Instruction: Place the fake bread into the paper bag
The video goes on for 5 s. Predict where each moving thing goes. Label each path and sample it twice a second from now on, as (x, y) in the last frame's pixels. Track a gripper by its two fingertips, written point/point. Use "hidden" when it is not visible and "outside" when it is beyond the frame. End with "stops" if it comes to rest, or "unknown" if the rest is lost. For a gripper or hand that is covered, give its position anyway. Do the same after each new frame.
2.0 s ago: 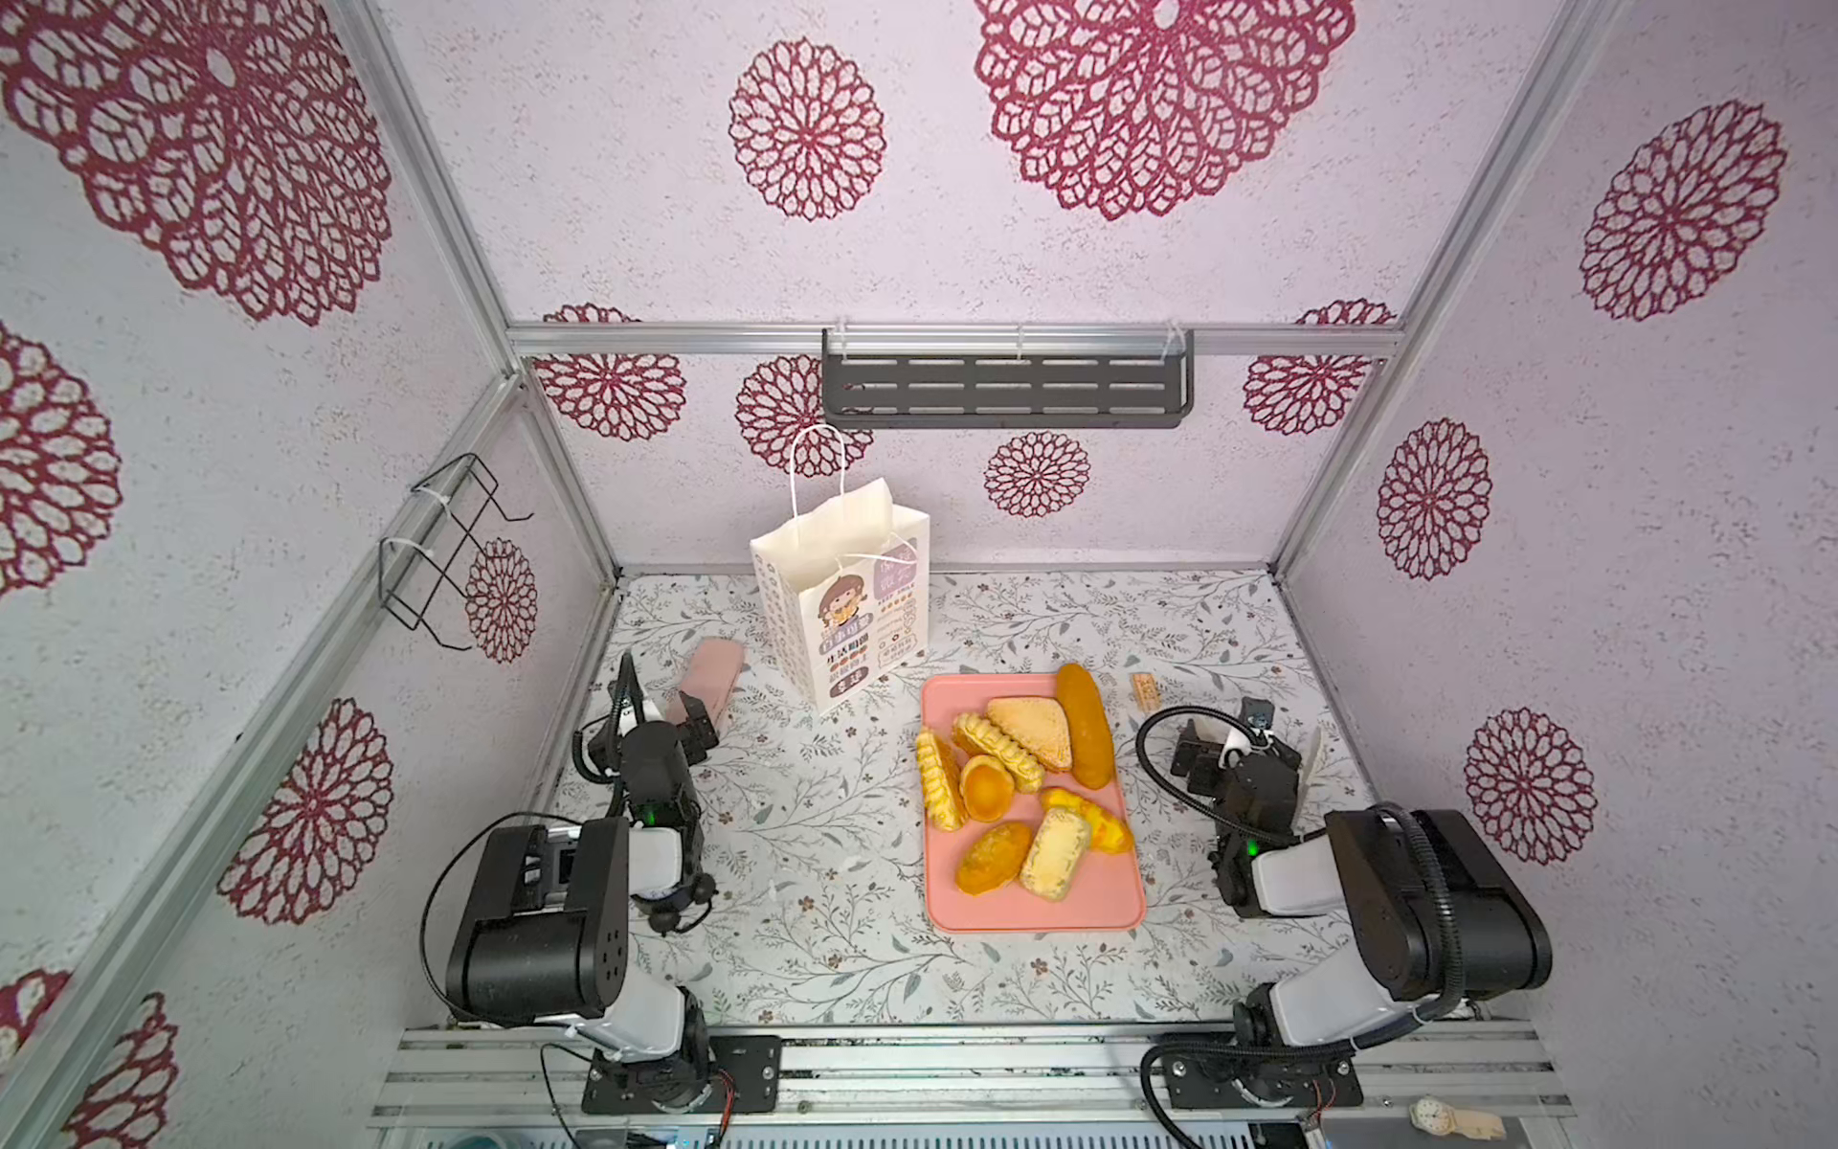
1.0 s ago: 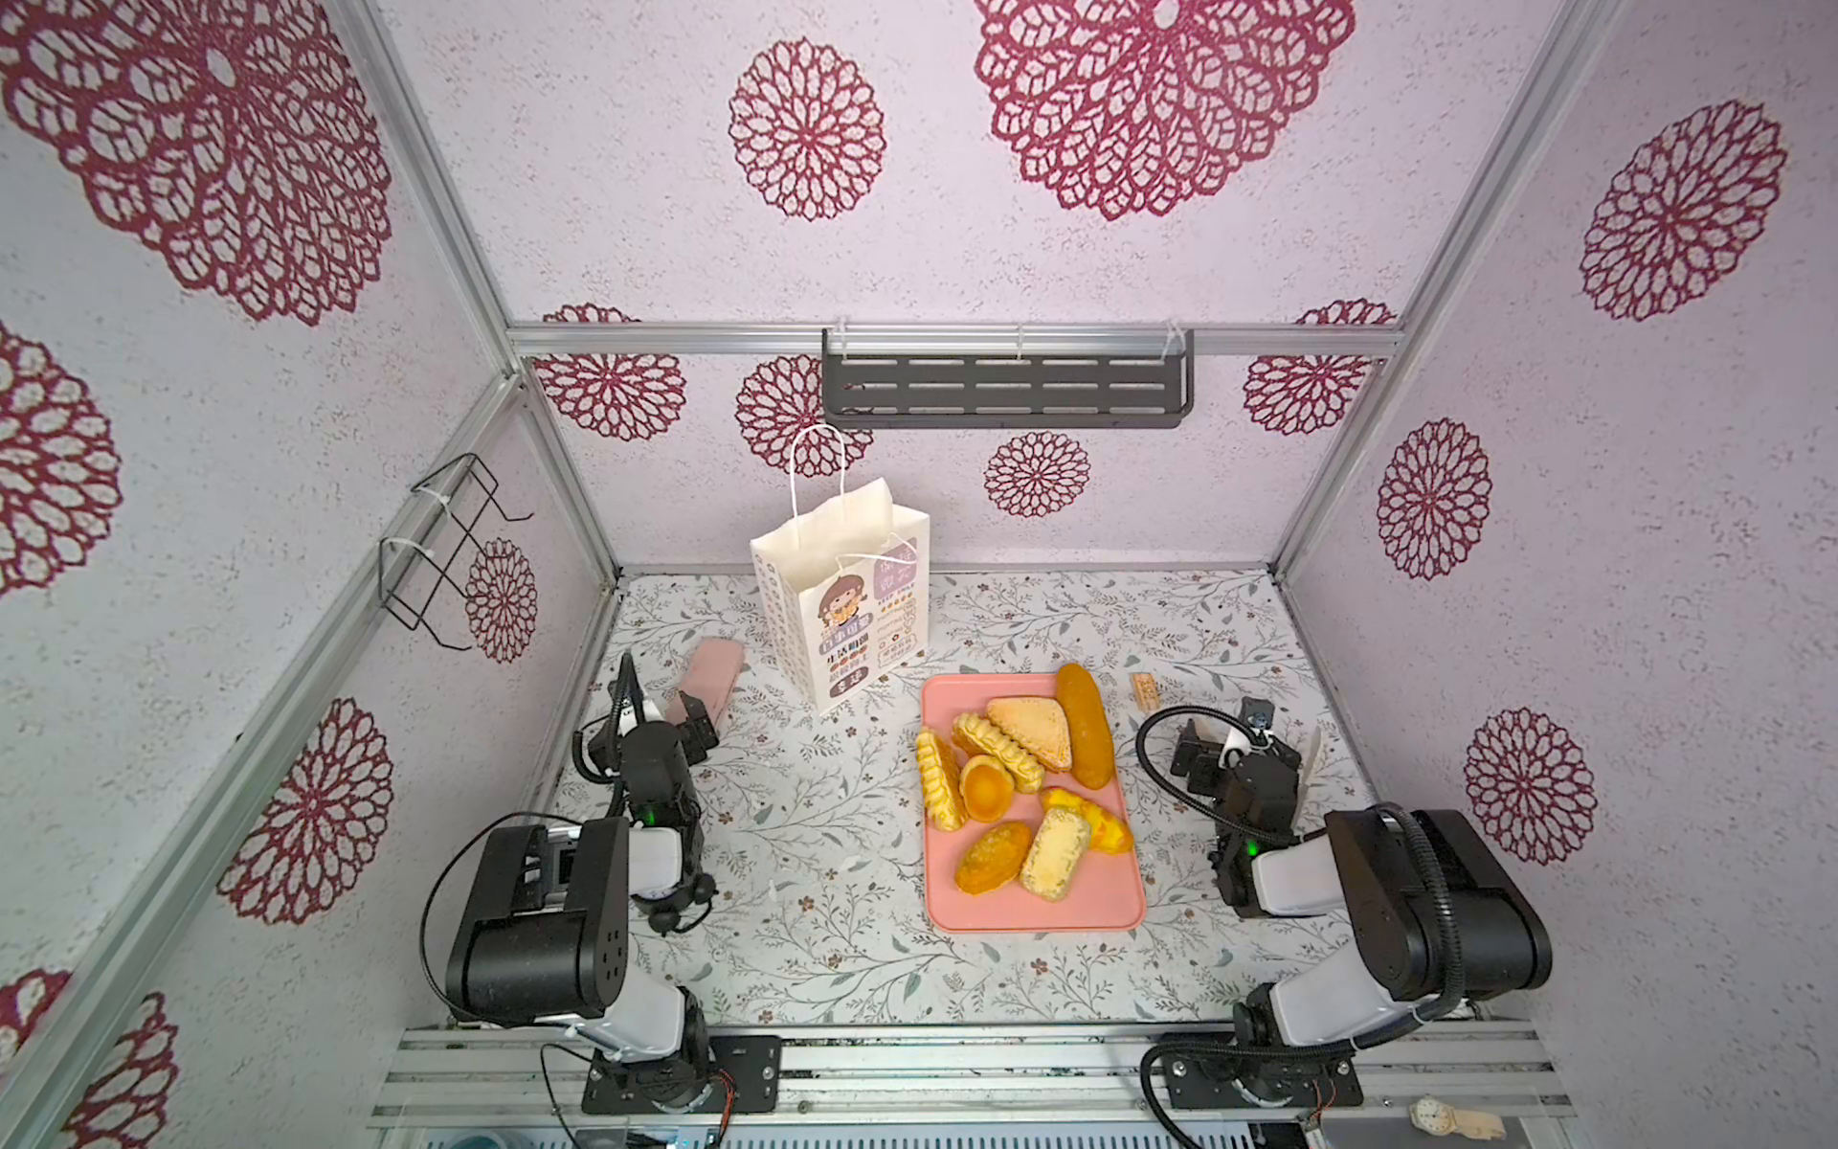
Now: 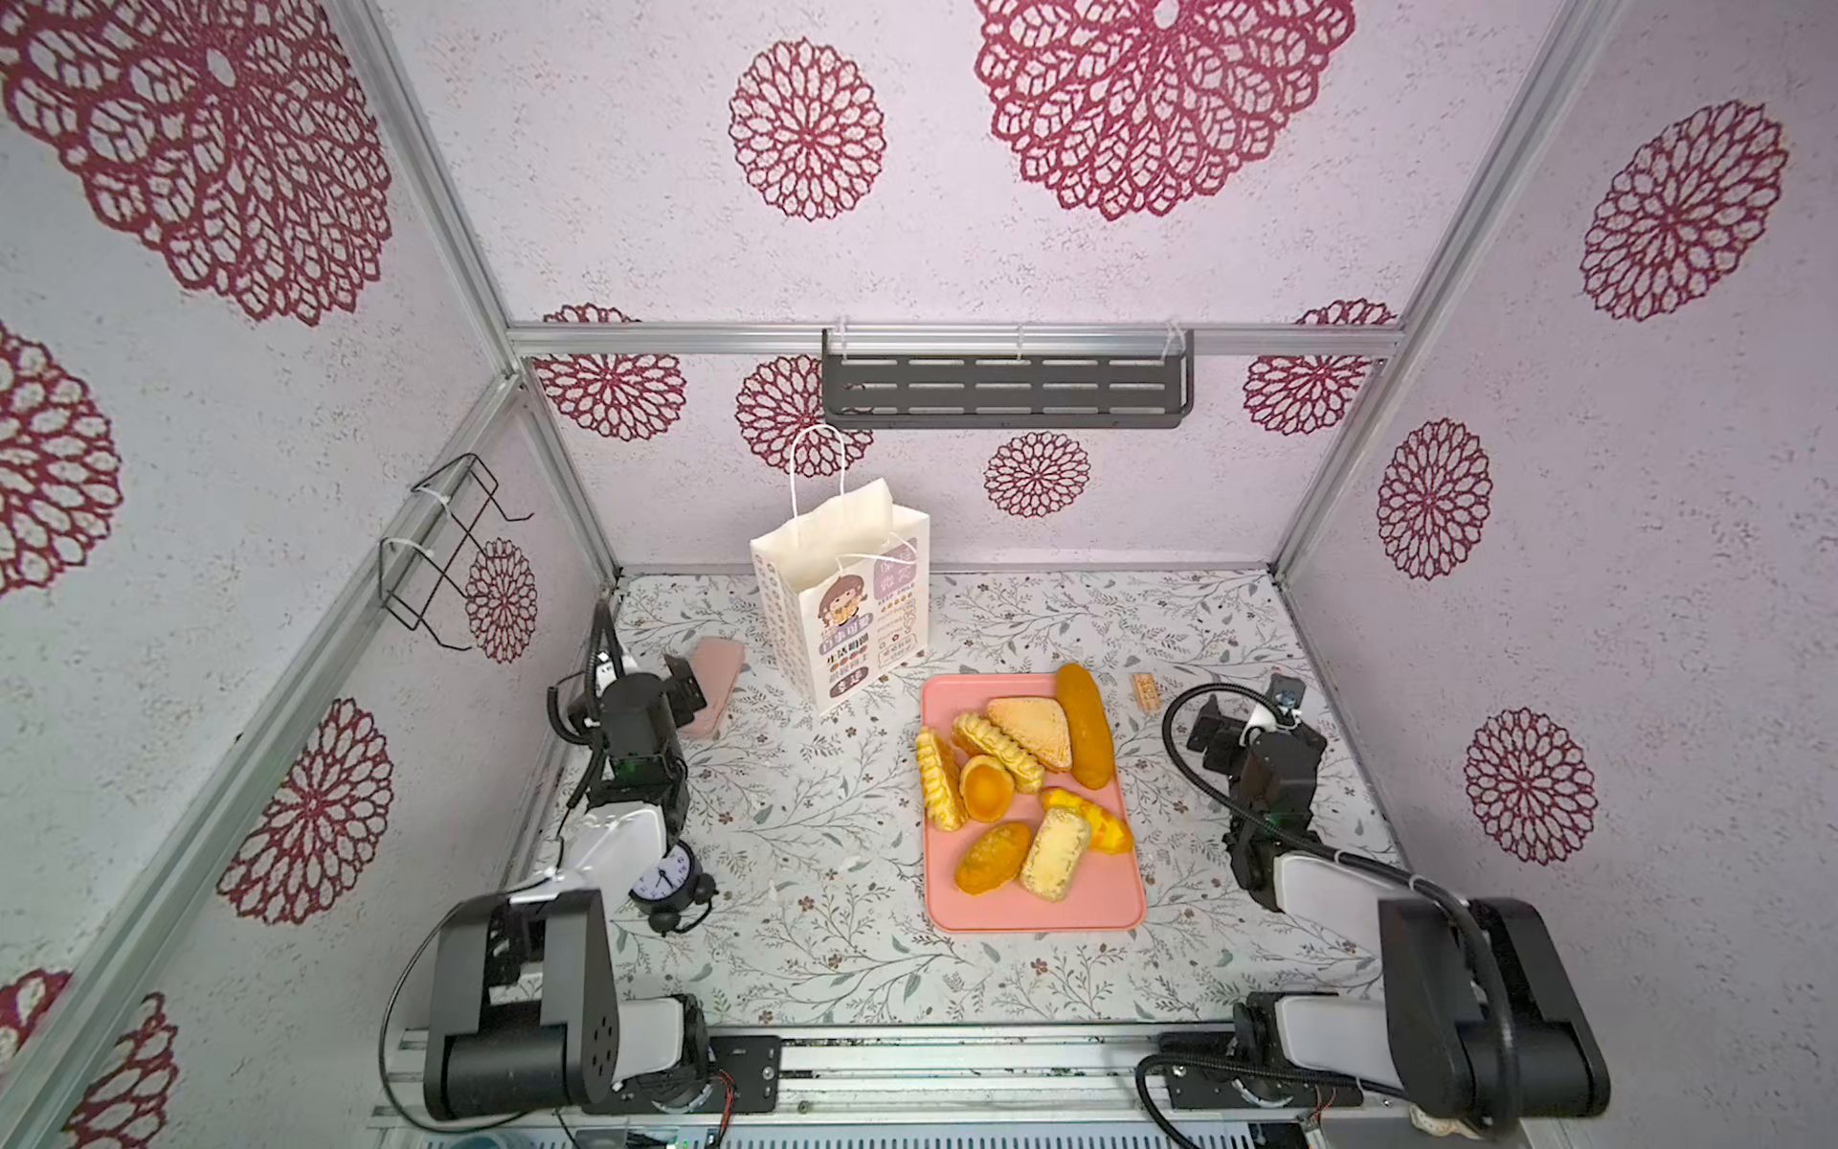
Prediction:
white paper bag: (841, 595) (841, 595) (841, 595) (841, 595) (844, 592) (835, 596) (808, 626) (796, 710) (801, 726) stops
robot's left gripper: (592, 691)/(664, 660) (599, 536)/(672, 509) (733, 505)/(790, 504) (756, 520)/(811, 526) (786, 526)/(814, 531) (784, 538)/(786, 538) (747, 598)/(748, 598) (731, 694)/(732, 694) (732, 710)/(733, 709) (711, 713)/(762, 694) (696, 696)/(773, 674)
robot's right gripper: (1215, 699)/(1291, 719) (1168, 680)/(1214, 700) (1042, 706)/(1091, 705) (1014, 731)/(1062, 728) (1018, 728)/(1062, 729) (1032, 724)/(1077, 725) (1064, 666)/(1143, 672) (1114, 665)/(1193, 678) (1155, 684)/(1228, 700) (1210, 738)/(1283, 771) (1230, 767)/(1303, 808)

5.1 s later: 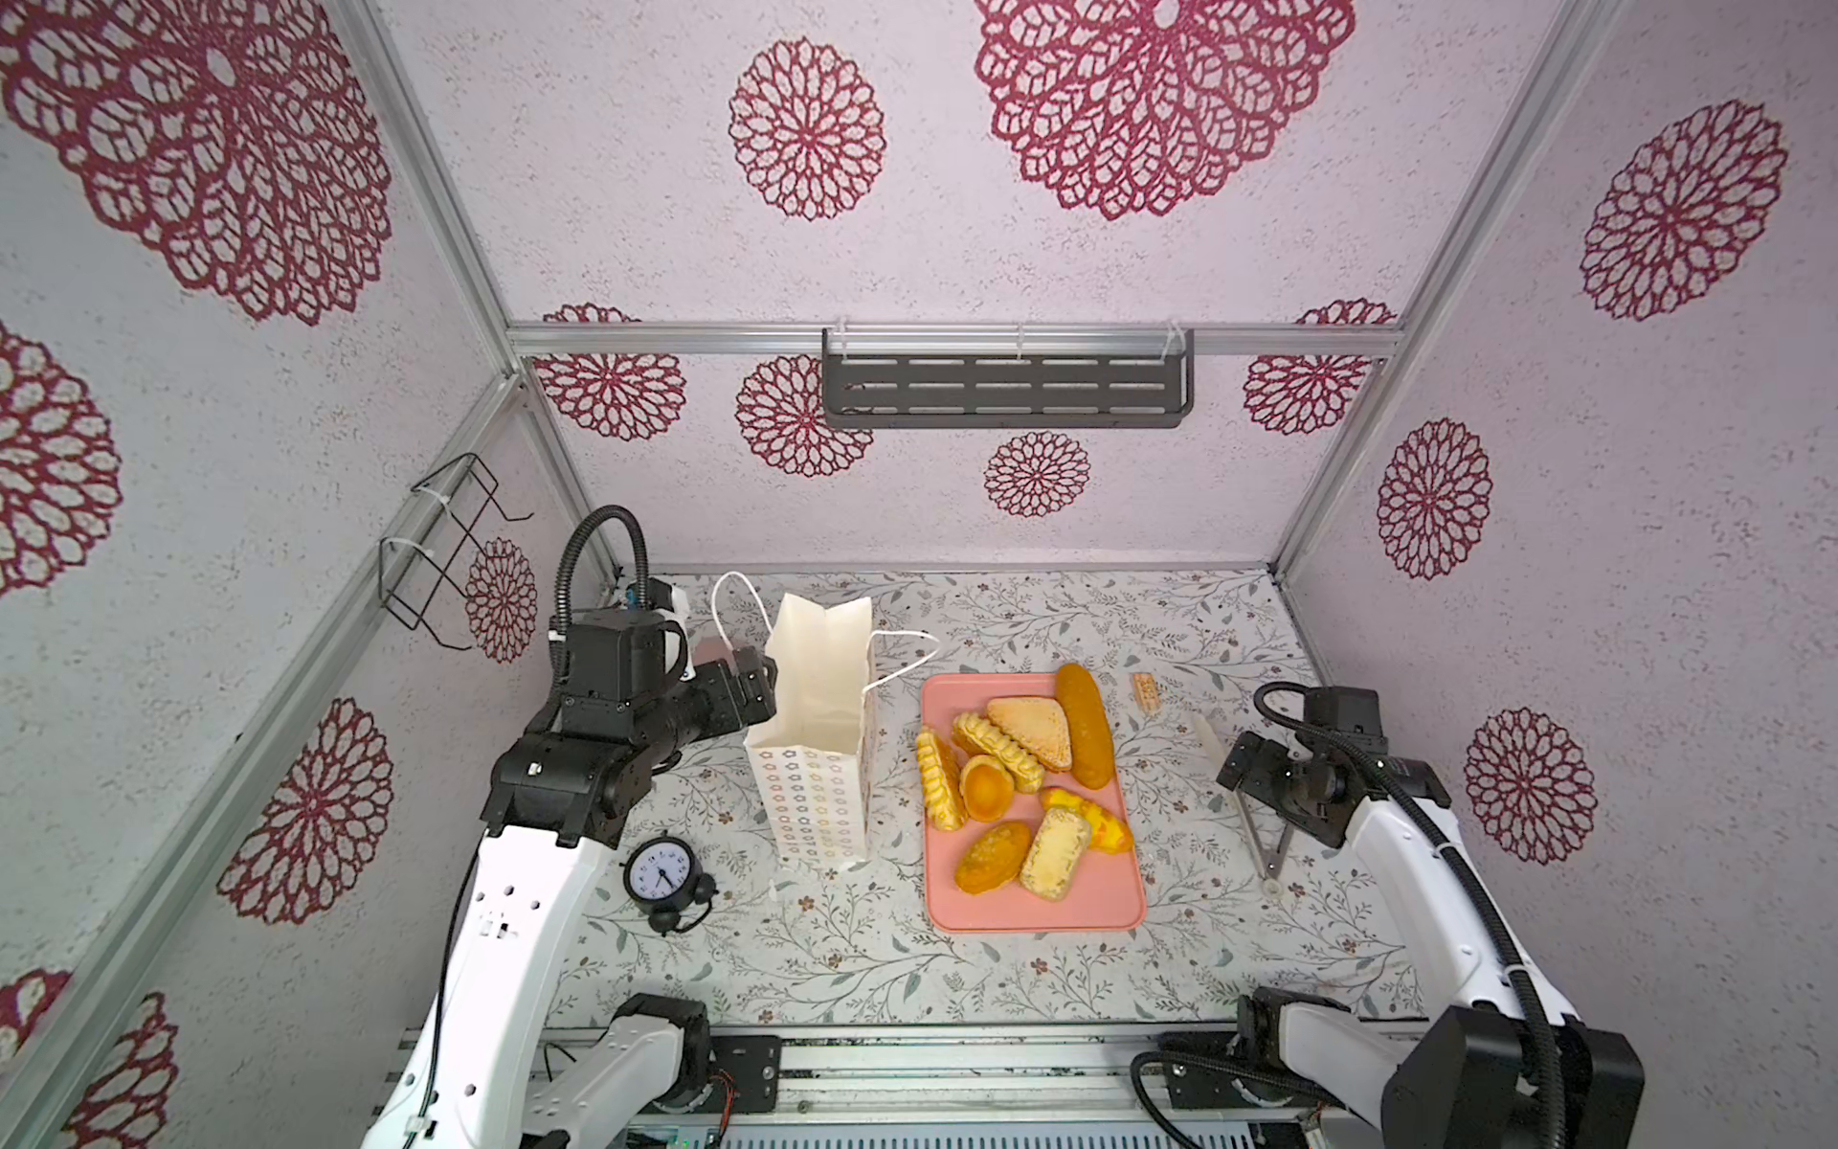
white-tipped tongs: (1264, 796) (1263, 795) (1261, 793) (1238, 753) (1232, 747) (1229, 744) (1238, 750) (1246, 730) (1208, 698) (1178, 682) (1167, 700)
robot's left gripper: (697, 689)/(774, 668) (708, 696)/(782, 678) (710, 698)/(782, 680) (708, 701)/(778, 678) (708, 700)/(777, 674) (706, 700)/(775, 673) (703, 696)/(773, 669) (684, 671)/(759, 642) (676, 632)/(754, 603) (669, 621)/(751, 588) (620, 631)/(704, 592)
robot's right gripper: (1229, 770)/(1301, 811) (1222, 805)/(1296, 842) (1221, 810)/(1289, 840) (1200, 773)/(1254, 805) (1199, 766)/(1262, 792) (1199, 756)/(1258, 778) (1217, 767)/(1245, 778) (1224, 739)/(1248, 749) (1174, 713)/(1199, 724) (1152, 699)/(1176, 709) (1140, 735)/(1167, 742)

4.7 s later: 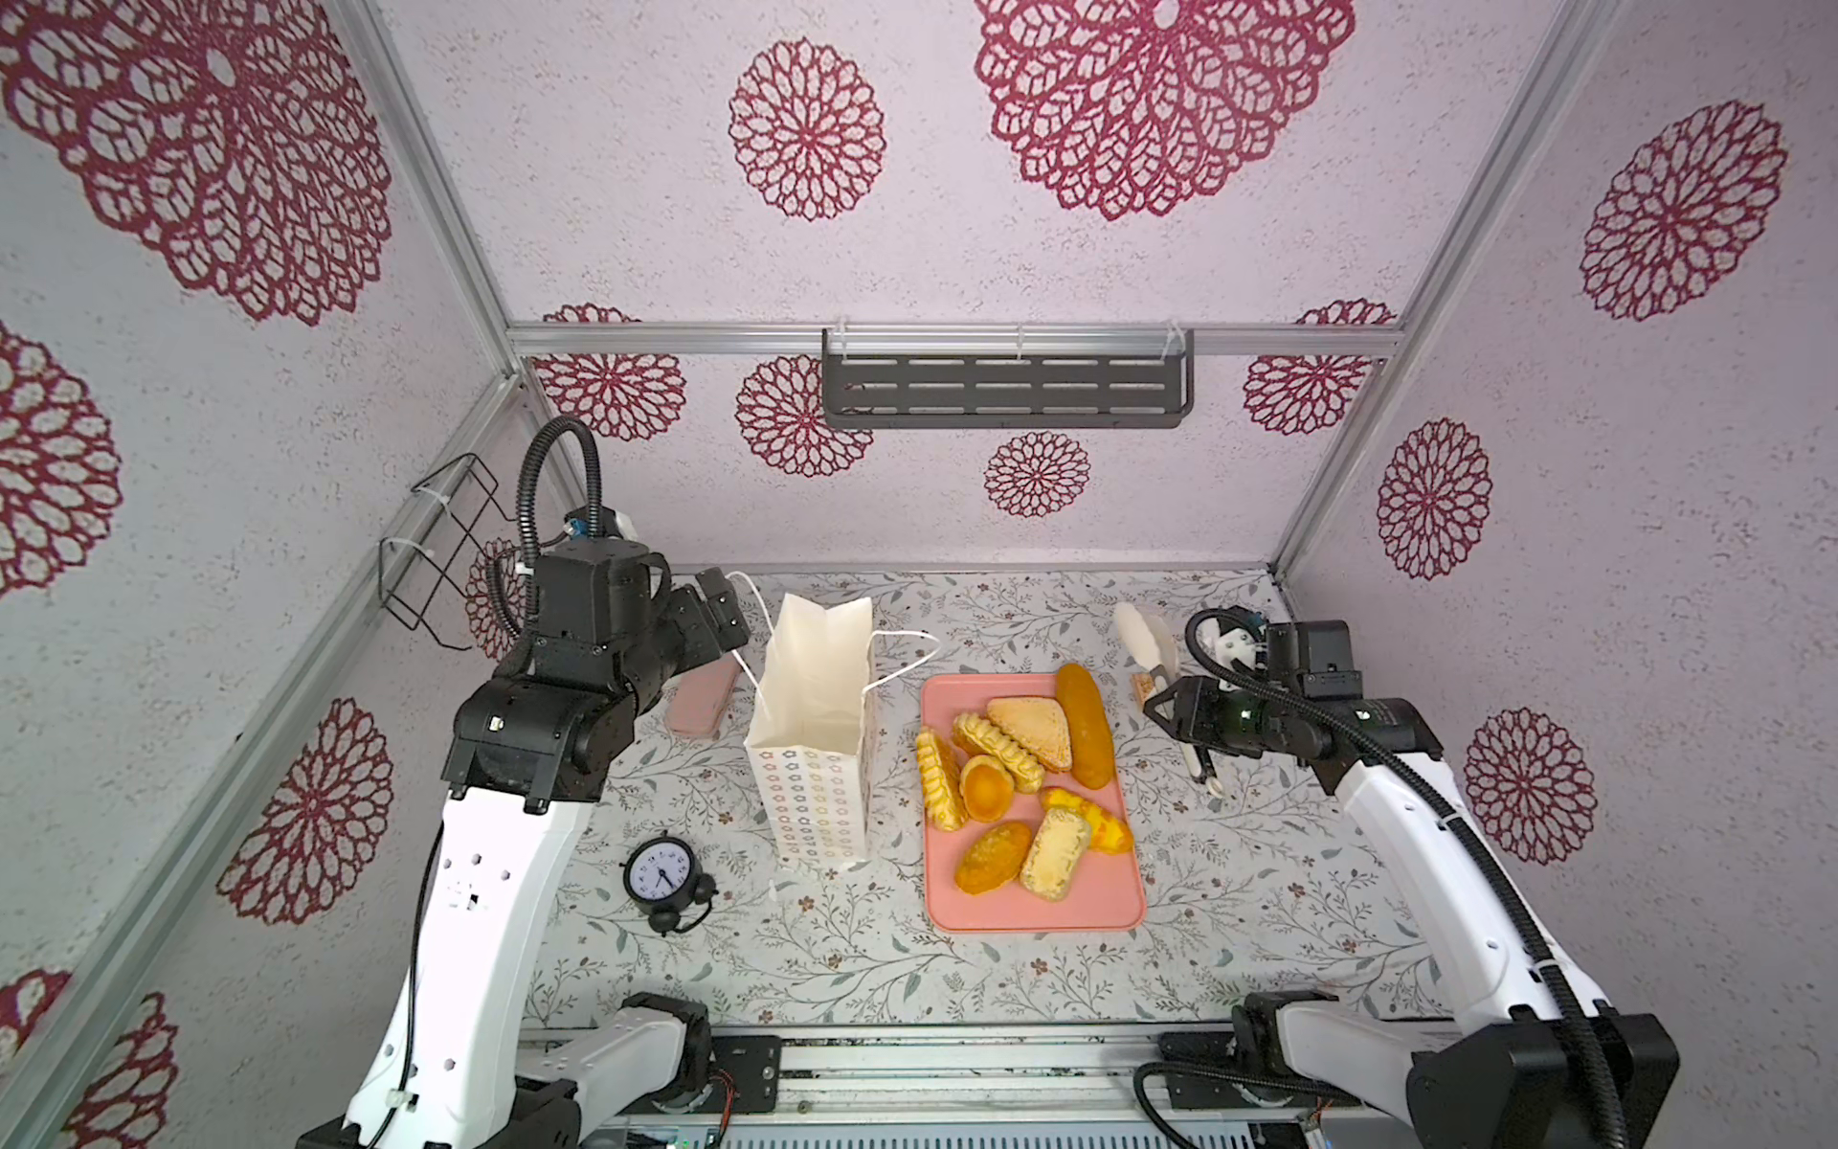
white-tipped tongs: (1175, 681) (1163, 714) (1154, 737) (1144, 742) (1132, 739) (1129, 735) (1135, 727) (1137, 677) (1018, 625) (896, 633) (878, 665)
long orange baguette: (1086, 724) (1086, 724) (1086, 724) (1086, 724) (1086, 724) (1084, 724) (1087, 713) (1079, 647) (947, 582) (825, 587) (818, 621)
robot's left gripper: (643, 624)/(729, 589) (658, 650)/(731, 618) (679, 684)/(752, 659) (689, 680)/(762, 659) (694, 686)/(766, 666) (694, 684)/(766, 663) (696, 684)/(766, 663) (704, 686)/(770, 665) (721, 685)/(769, 670) (732, 688)/(763, 678) (739, 684)/(758, 678)
robot's right gripper: (1145, 708)/(1170, 716) (1144, 751)/(1172, 757) (1136, 766)/(1169, 773) (1132, 774)/(1169, 781) (1119, 764)/(1153, 771) (1110, 761)/(1139, 767) (1118, 756)/(1137, 760) (1136, 738)/(1154, 742) (1004, 633)/(1020, 632) (884, 669)/(902, 666) (870, 690)/(890, 686)

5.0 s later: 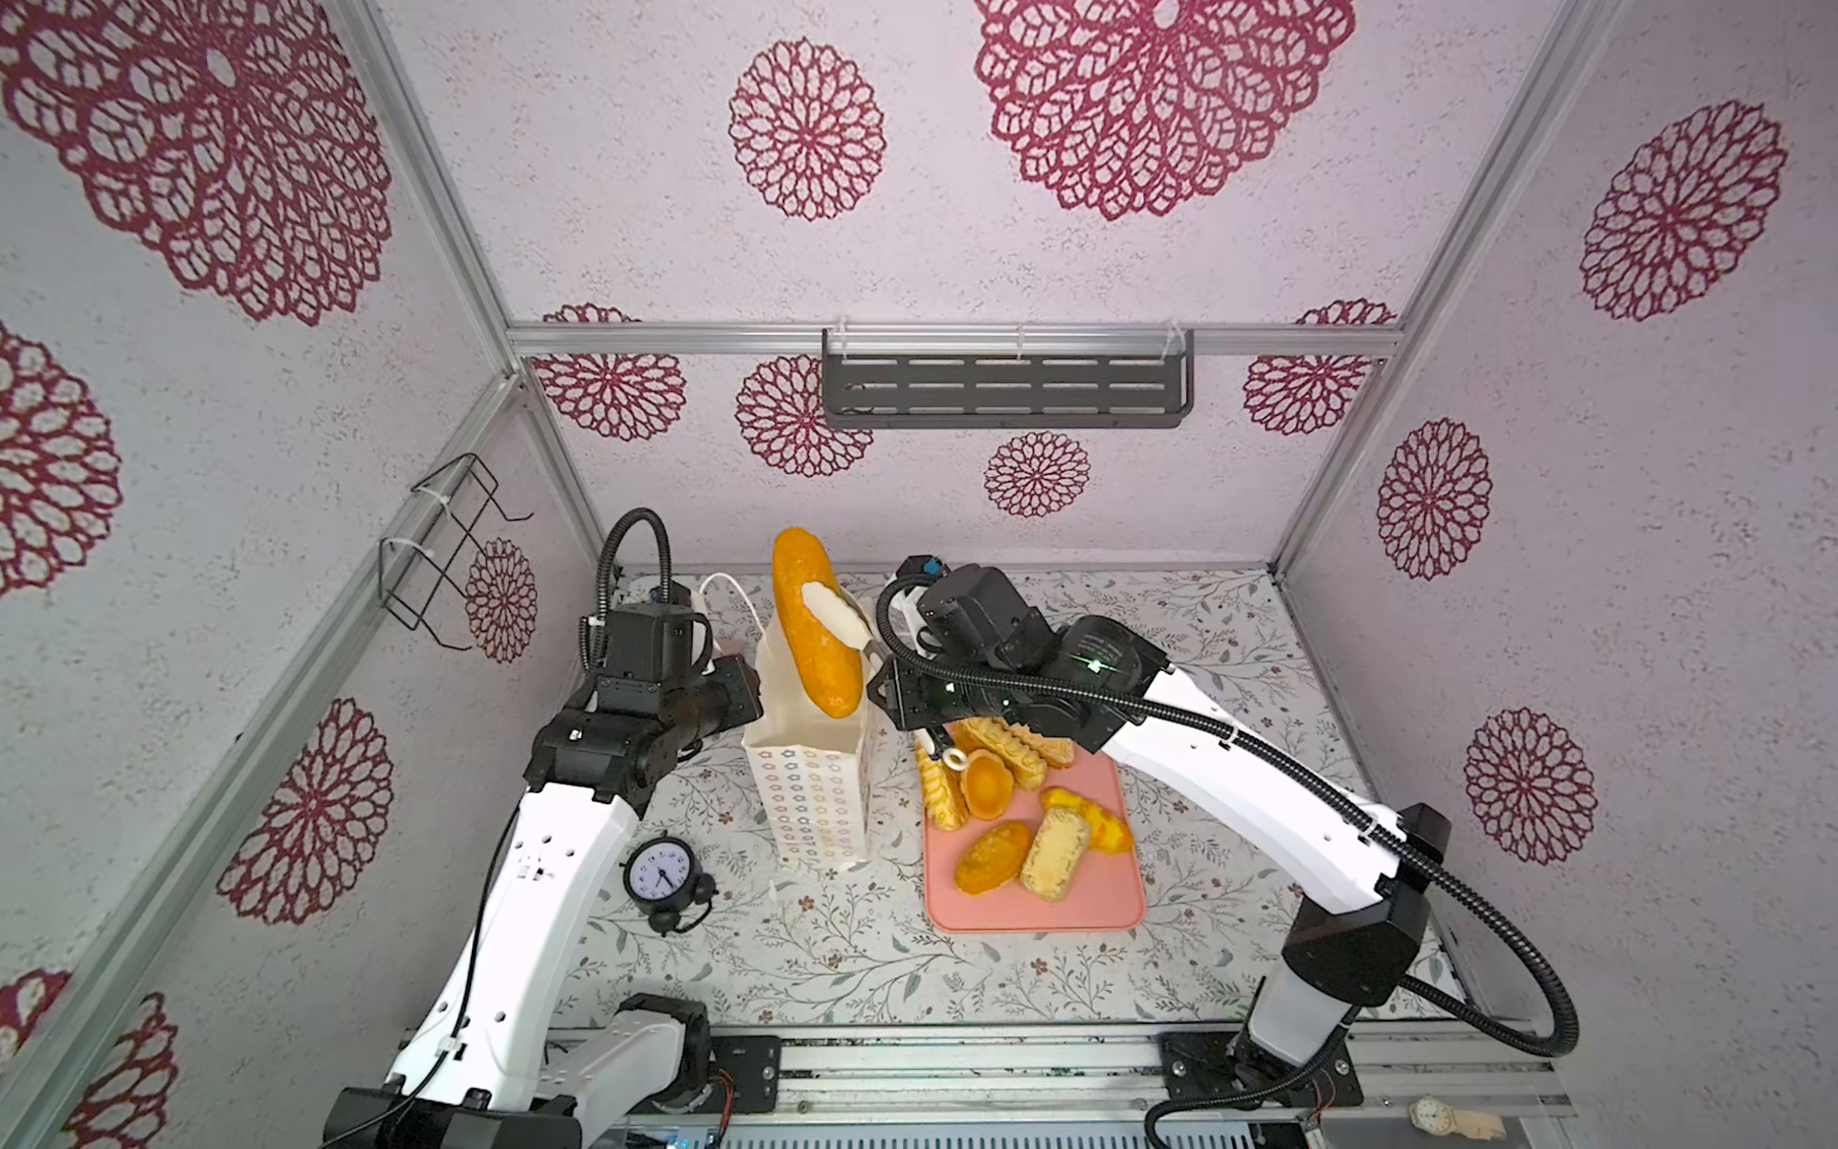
white-tipped tongs: (879, 666) (879, 672) (886, 669) (976, 674) (1121, 756) (1153, 880) (1123, 903) (1102, 893) (1108, 889) (1117, 870) (1106, 727)
long orange baguette: (818, 623) (820, 659) (820, 704) (818, 738) stops
pale rectangular bread: (1054, 850) (1054, 850) (1054, 850) (1054, 850) (1054, 850) (1054, 850) (1054, 850) (1052, 849) (1051, 843) (1045, 819) (1025, 638)
robot's right gripper: (871, 691)/(891, 687) (877, 709)/(901, 703) (870, 710)/(907, 700) (960, 669)/(997, 662) (1103, 808)/(1139, 808) (1146, 922)/(1187, 924) (1108, 941)/(1152, 944) (1090, 931)/(1131, 934) (1097, 921)/(1121, 923) (1108, 900)/(1126, 901) (1087, 750)/(1104, 750)

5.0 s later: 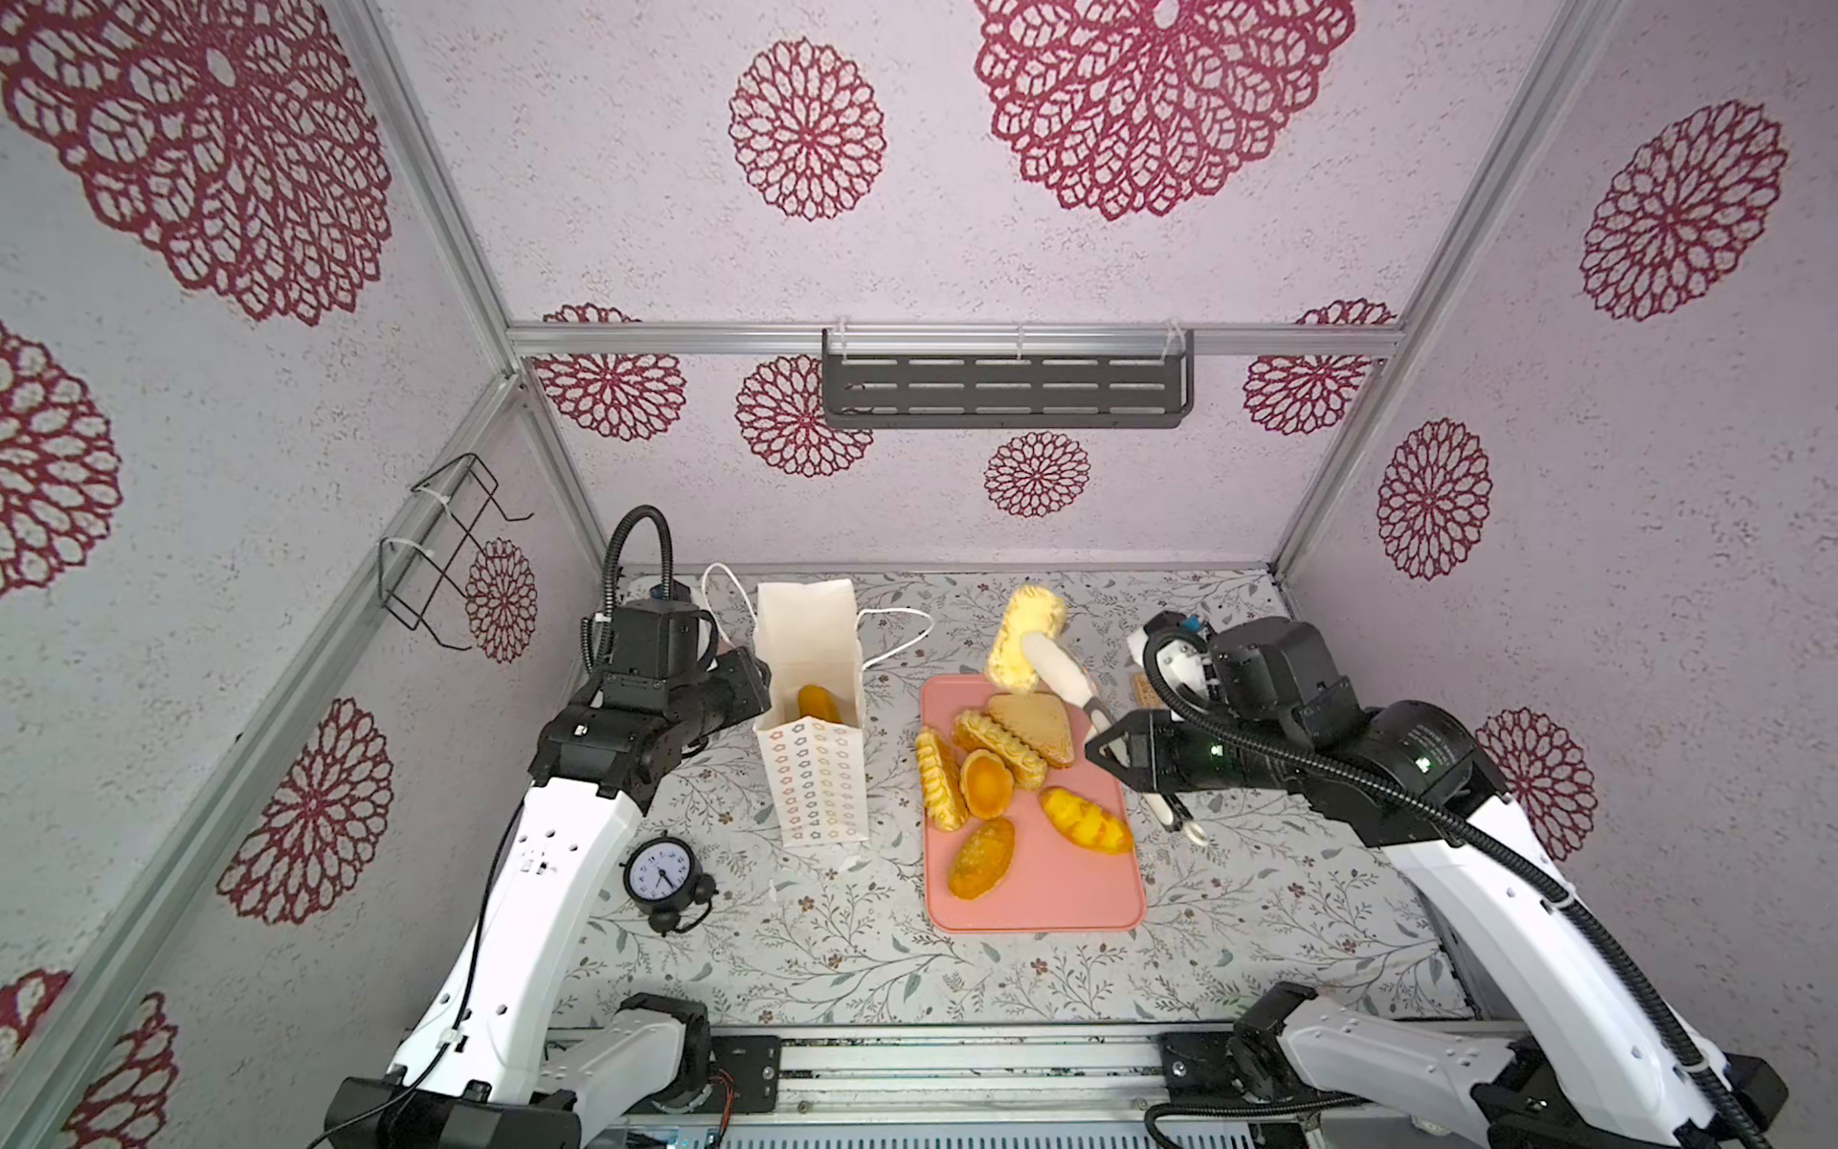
white-tipped tongs: (1106, 727) (973, 667) (905, 652) (909, 652) (1013, 617) (1095, 702) (1114, 736) (1101, 746) (1093, 752) (1123, 738) (1089, 665)
pale rectangular bread: (1025, 638) (890, 589) (823, 601) (803, 693) (795, 730) stops
triangular toast bread: (1034, 724) (1034, 724) (1034, 724) (1034, 724) (1034, 724) (1034, 724) (1035, 724) (1036, 724) (1038, 723) (1061, 705) (1018, 613)
robot's right gripper: (1087, 750)/(1104, 750) (929, 648)/(944, 647) (901, 683)/(917, 678) (898, 691)/(927, 682) (1013, 645)/(1042, 641) (1102, 748)/(1128, 755) (1088, 766)/(1116, 776) (1074, 770)/(1104, 781) (1077, 776)/(1094, 783) (1103, 766)/(1118, 771) (1103, 684)/(1119, 689)

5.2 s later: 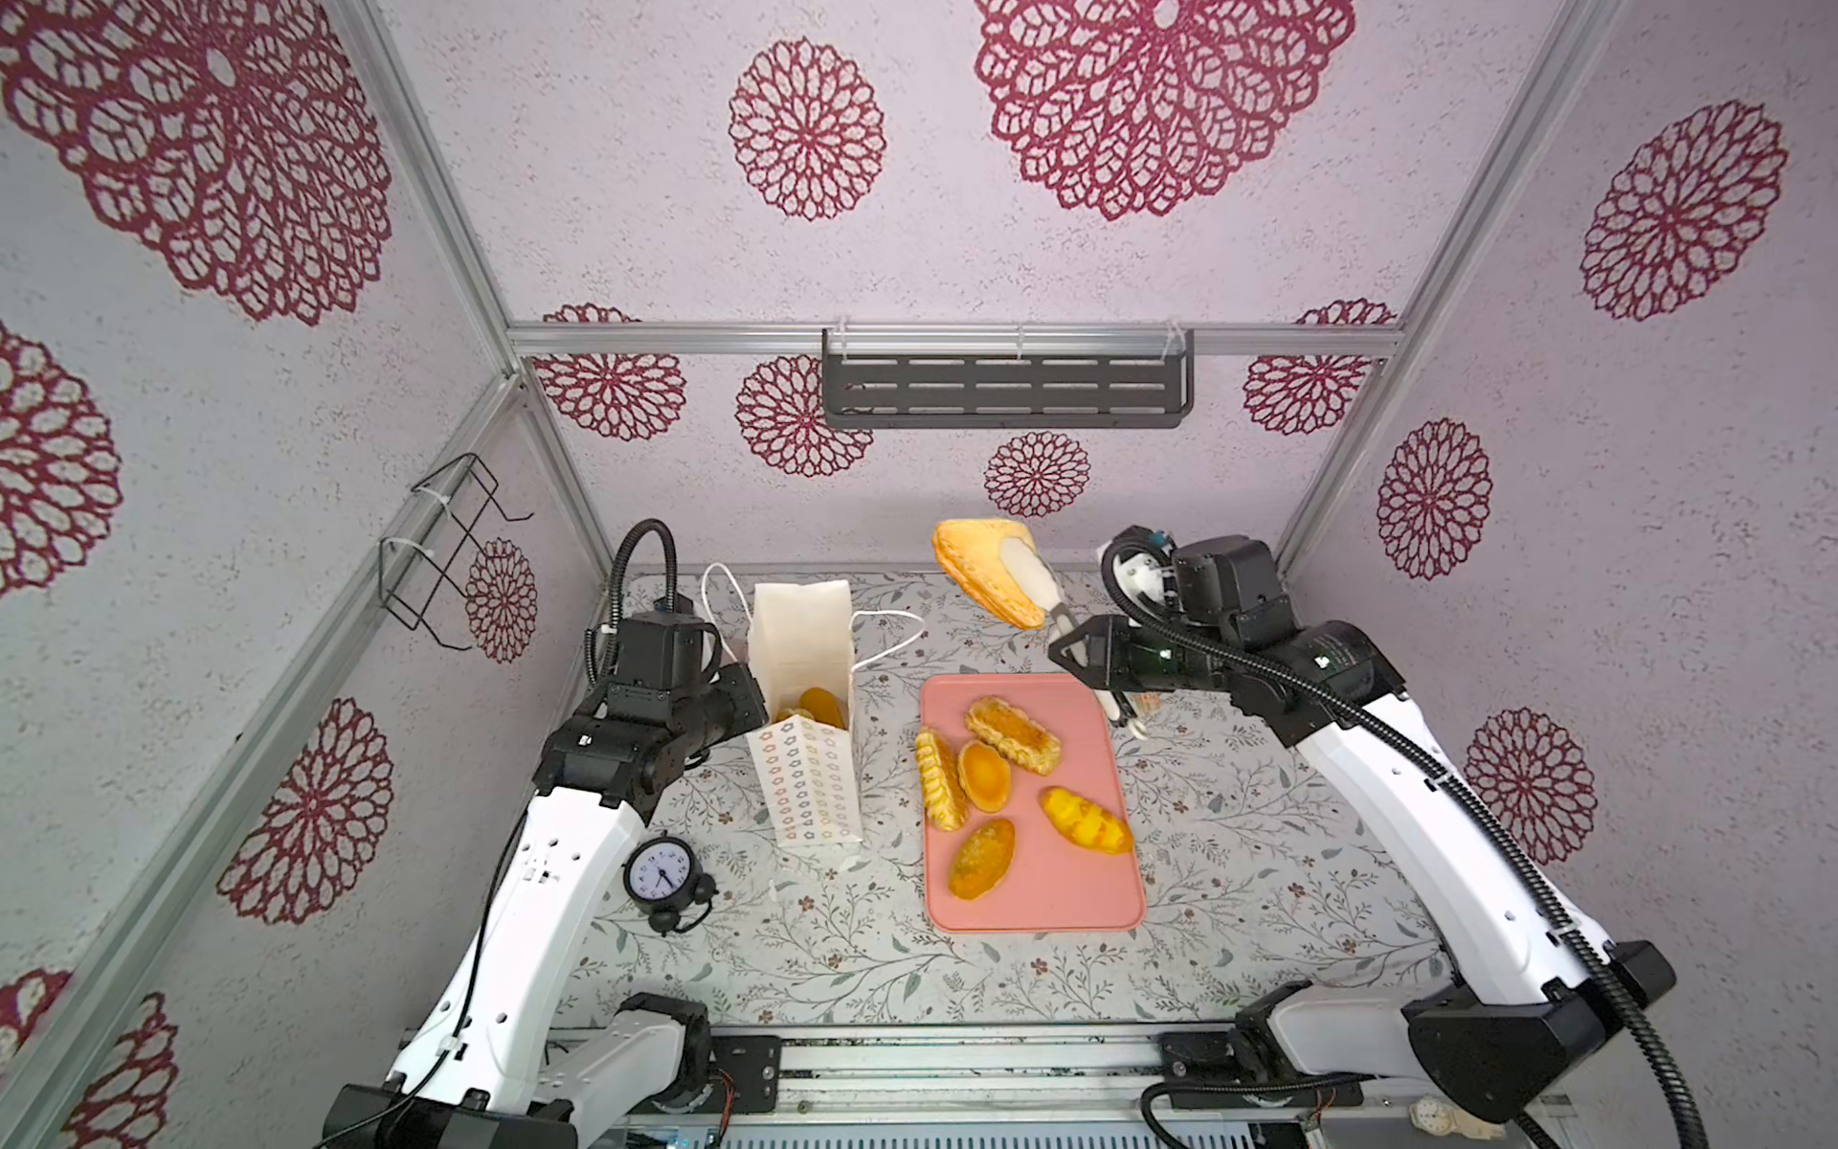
white-tipped tongs: (1068, 629) (919, 592) (893, 618) (897, 641) (906, 649) (896, 649) (1066, 632) (1119, 736) (1096, 820) (1065, 871) (1048, 876)
triangular toast bread: (994, 569) (833, 534) (816, 569) (821, 599) (832, 637) (816, 707) stops
robot's right gripper: (1052, 651)/(1067, 653) (908, 614)/(925, 611) (882, 639)/(900, 636) (892, 666)/(911, 660) (908, 675)/(933, 664) (893, 674)/(925, 661) (1007, 624)/(1040, 617) (1096, 778)/(1126, 776) (1084, 850)/(1112, 849) (1058, 907)/(1092, 907) (1041, 912)/(1076, 914)

